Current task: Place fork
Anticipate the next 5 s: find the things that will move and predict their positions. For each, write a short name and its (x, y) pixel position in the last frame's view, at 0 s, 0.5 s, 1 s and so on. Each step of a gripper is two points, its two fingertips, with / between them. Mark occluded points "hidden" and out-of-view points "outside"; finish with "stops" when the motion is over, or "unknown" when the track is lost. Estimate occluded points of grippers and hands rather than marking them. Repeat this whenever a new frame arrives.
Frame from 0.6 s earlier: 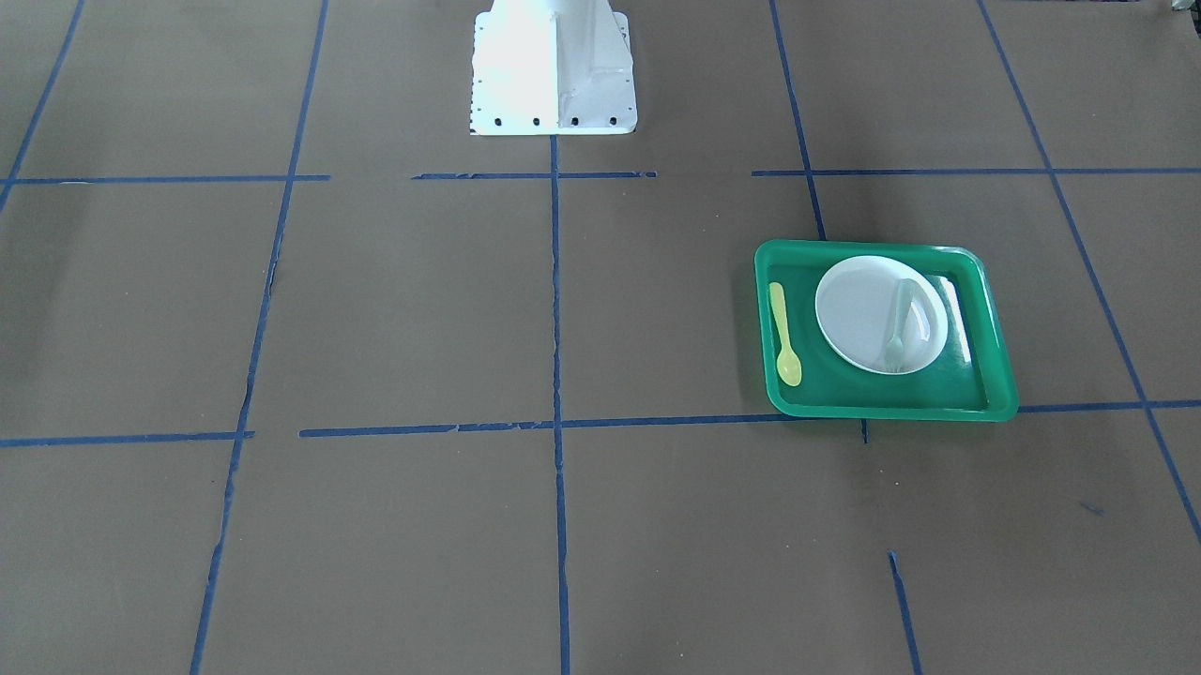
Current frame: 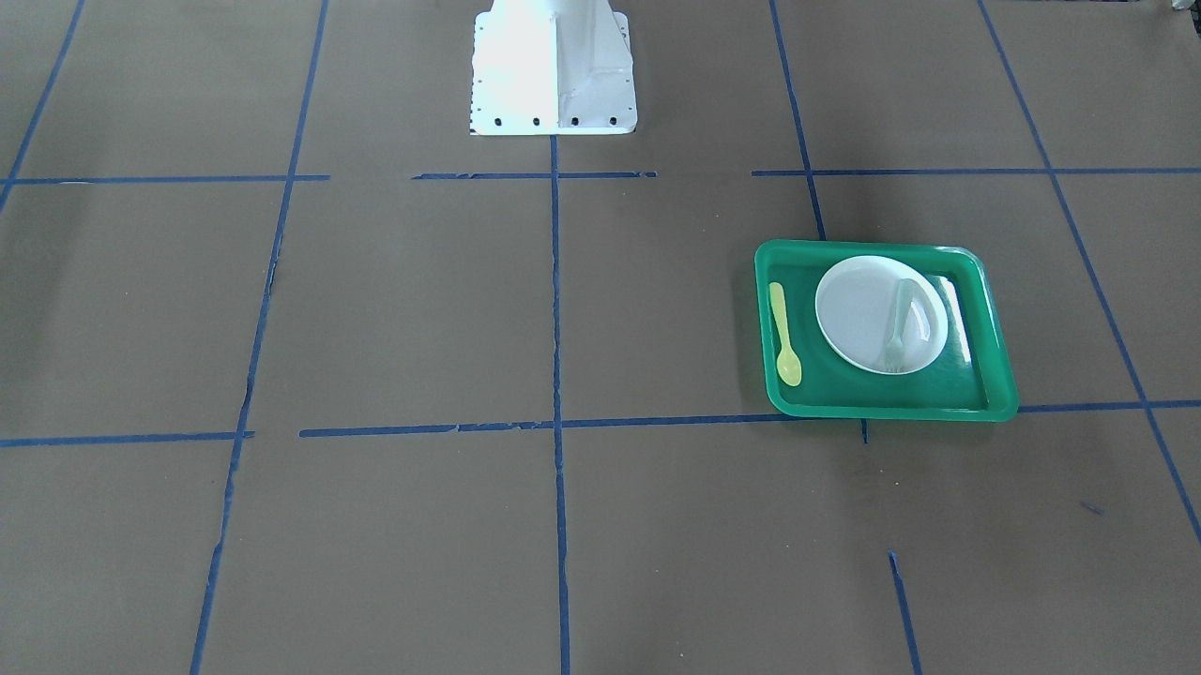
pale green plastic fork: (899, 323) (899, 323) (899, 323) (899, 323) (899, 323) (899, 323) (899, 322) (896, 320) (894, 317) (891, 315) (925, 325)
robot's left gripper: outside outside/(1193, 235) (1100, 250)/(1030, 243) (990, 274)/(926, 269) (943, 311)/(882, 306) (938, 329)/(878, 323) (926, 328)/(868, 323) (916, 328)/(865, 323) (892, 328)/(879, 326) (889, 314)/(879, 313) (932, 313)/(923, 312)

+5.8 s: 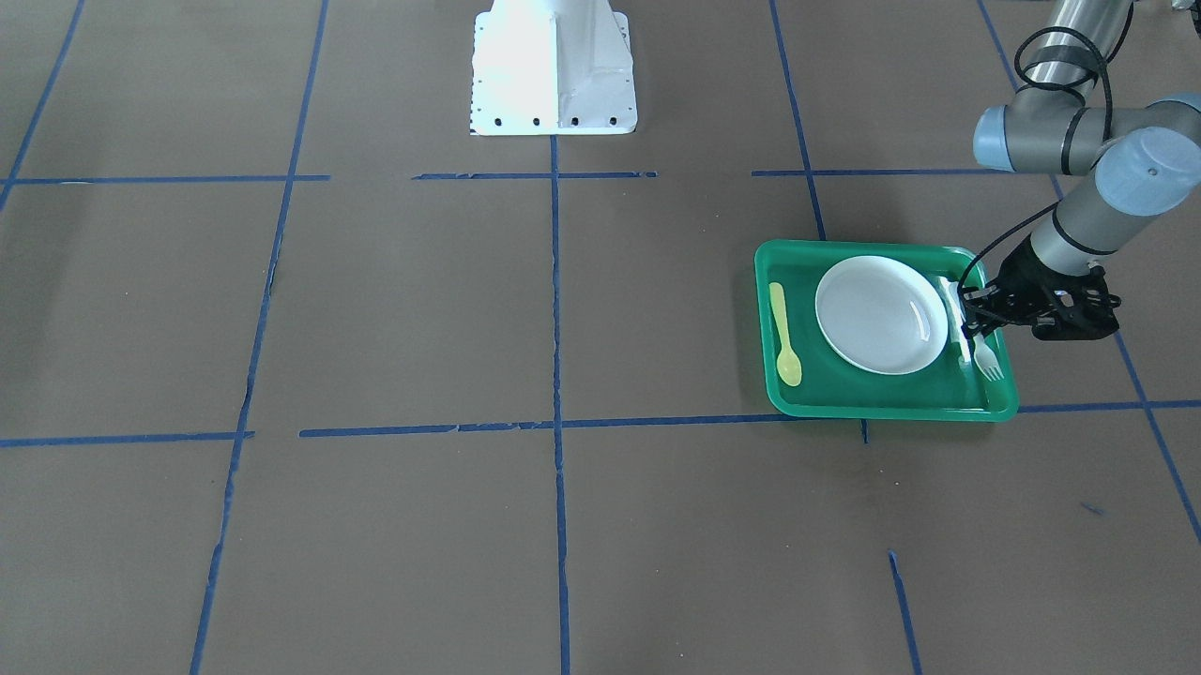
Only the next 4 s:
robot's left gripper: (973, 336)/(964, 336) (979, 331)/(958, 330) (1022, 321)/(964, 314) (1147, 320)/(1072, 302) outside outside outside stops

